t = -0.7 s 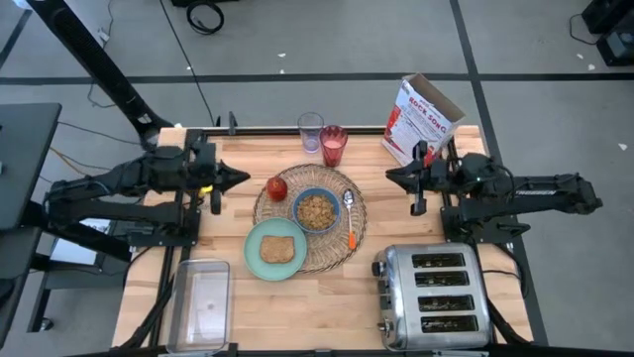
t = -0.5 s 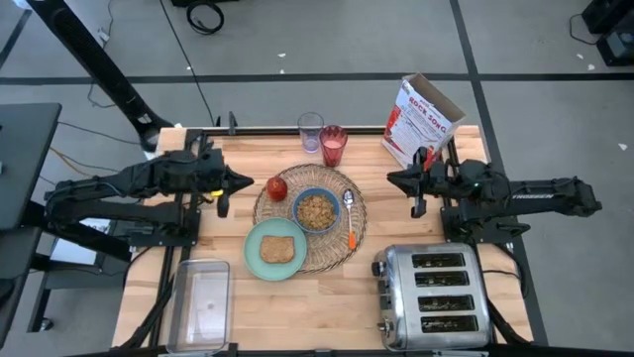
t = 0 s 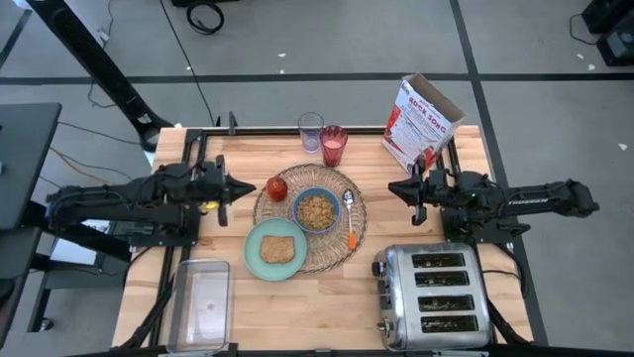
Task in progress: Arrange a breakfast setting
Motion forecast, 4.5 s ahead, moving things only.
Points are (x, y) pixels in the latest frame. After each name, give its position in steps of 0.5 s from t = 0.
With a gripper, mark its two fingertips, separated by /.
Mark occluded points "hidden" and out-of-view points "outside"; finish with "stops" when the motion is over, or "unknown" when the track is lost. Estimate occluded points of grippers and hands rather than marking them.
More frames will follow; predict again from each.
robot's left gripper: (257, 187)/(258, 187) (241, 188)/(241, 188) (241, 192)/(241, 192) (249, 196)/(250, 196) stops
robot's right gripper: (388, 185)/(388, 183) (402, 188)/(401, 186) (400, 196)/(400, 193) (395, 202)/(395, 200) stops

